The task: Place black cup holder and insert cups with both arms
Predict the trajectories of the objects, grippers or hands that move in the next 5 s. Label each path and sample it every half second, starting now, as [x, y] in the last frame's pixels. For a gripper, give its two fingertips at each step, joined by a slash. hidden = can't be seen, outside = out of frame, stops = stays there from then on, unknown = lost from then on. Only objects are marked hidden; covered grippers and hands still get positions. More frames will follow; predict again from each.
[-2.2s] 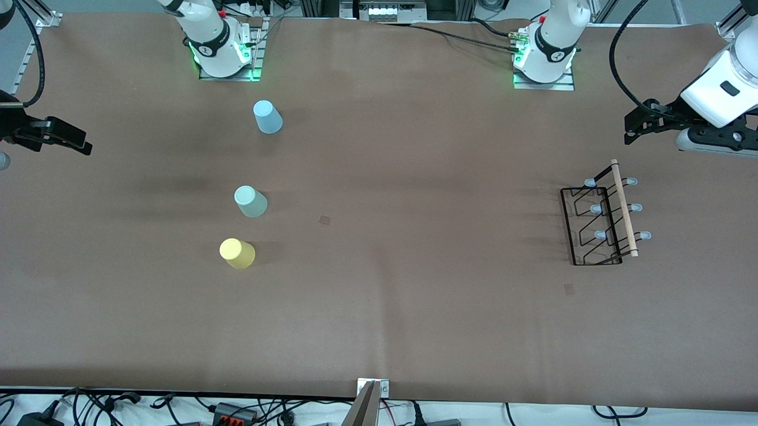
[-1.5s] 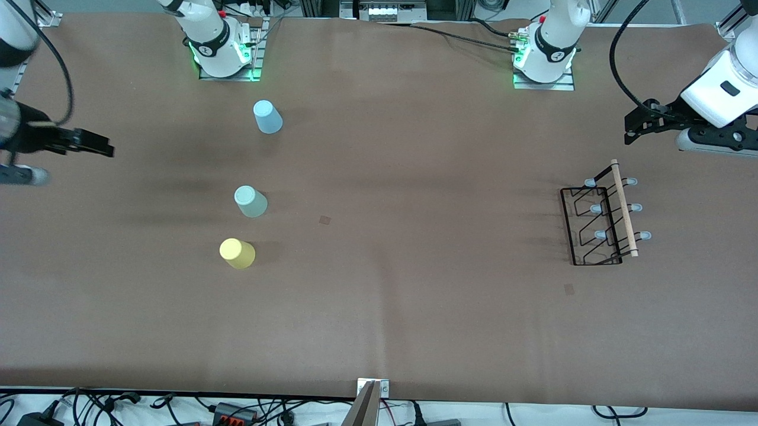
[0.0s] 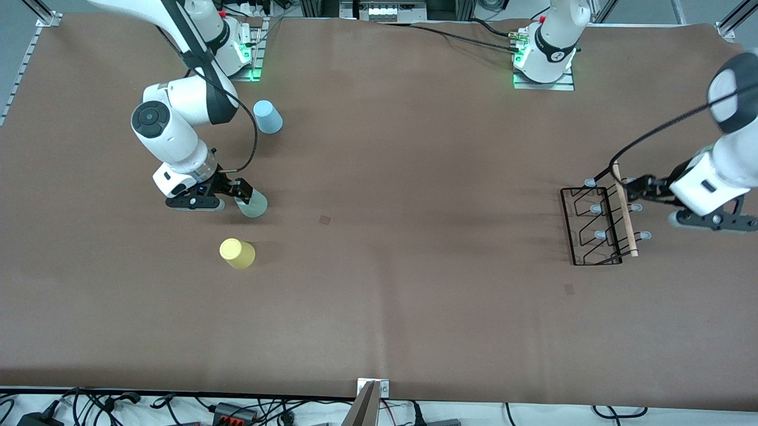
black wire cup holder with wooden handle: [604, 218] [604, 218] [607, 217] [611, 216] [615, 216] [584, 209] [494, 190] [429, 180] [403, 181] [388, 184] [388, 186]
robot's left gripper: [630, 200]/[674, 204] [619, 221]/[656, 223] [618, 215]/[638, 216] [620, 214]/[631, 215] [626, 215]/[632, 216] [606, 203]/[613, 204] [501, 186]/[507, 186] [432, 173]/[438, 173] [395, 169]/[401, 169] [384, 174]/[390, 174] [384, 175]/[390, 175]
robot's right gripper: [215, 201]/[246, 202] [223, 203]/[254, 203] [224, 202]/[255, 202] [225, 202]/[255, 202] [225, 202]/[255, 202] [226, 202]/[256, 203] [235, 200]/[265, 200] [231, 201]/[261, 202] [232, 202]/[261, 203] [237, 205]/[259, 205] [219, 199]/[242, 198]

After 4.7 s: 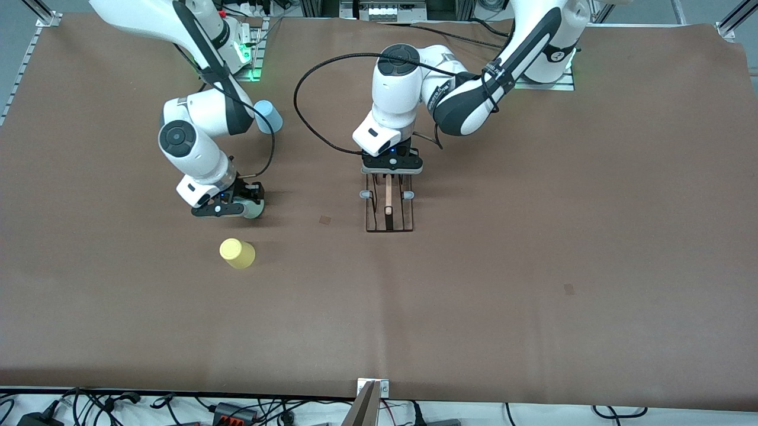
pale green cup: [248, 204] [229, 195] [220, 189] [252, 175] [320, 156] [352, 152] [360, 156] [368, 160] stops
robot's left gripper: [384, 175]/[390, 175] [384, 175]/[390, 175] [377, 177]/[402, 176] [445, 171]/[482, 170] [538, 190]/[576, 194] [588, 189]/[627, 197] [608, 158]/[654, 166] [643, 161]/[691, 163] [637, 144]/[687, 147] [637, 153]/[687, 156] [635, 156]/[686, 160]
robot's right gripper: [235, 203]/[257, 202] [213, 194]/[236, 193] [205, 190]/[229, 188] [225, 176]/[251, 177] [315, 143]/[339, 150] [343, 147]/[365, 155] [352, 141]/[374, 148] [351, 143]/[379, 152] [302, 180]/[336, 188] [208, 226]/[243, 230] [222, 244]/[256, 244]

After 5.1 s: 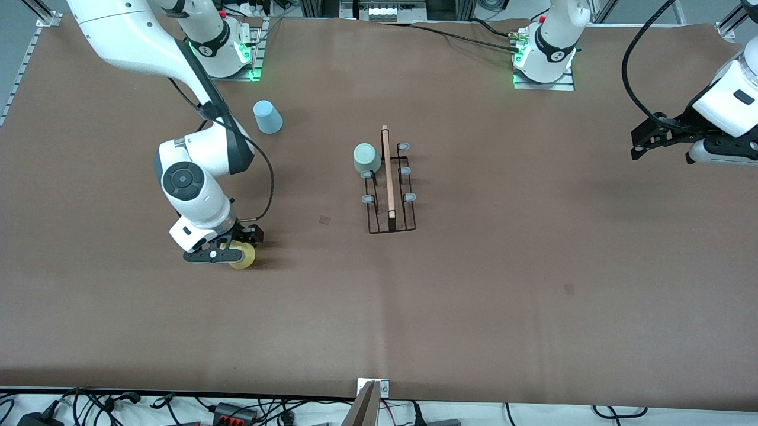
yellow cup: [237, 253] [237, 253] [237, 253] [232, 254] [300, 219] [356, 196] [361, 198] [366, 201] stops
robot's right gripper: [219, 245]/[253, 245] [217, 251]/[250, 249] [215, 255]/[246, 253] [215, 255]/[239, 253] [286, 213]/[310, 219] [341, 189]/[364, 197] [349, 190]/[371, 197] [294, 197]/[328, 209] [102, 188]/[145, 194] outside/[30, 157] [32, 151]/[80, 152]

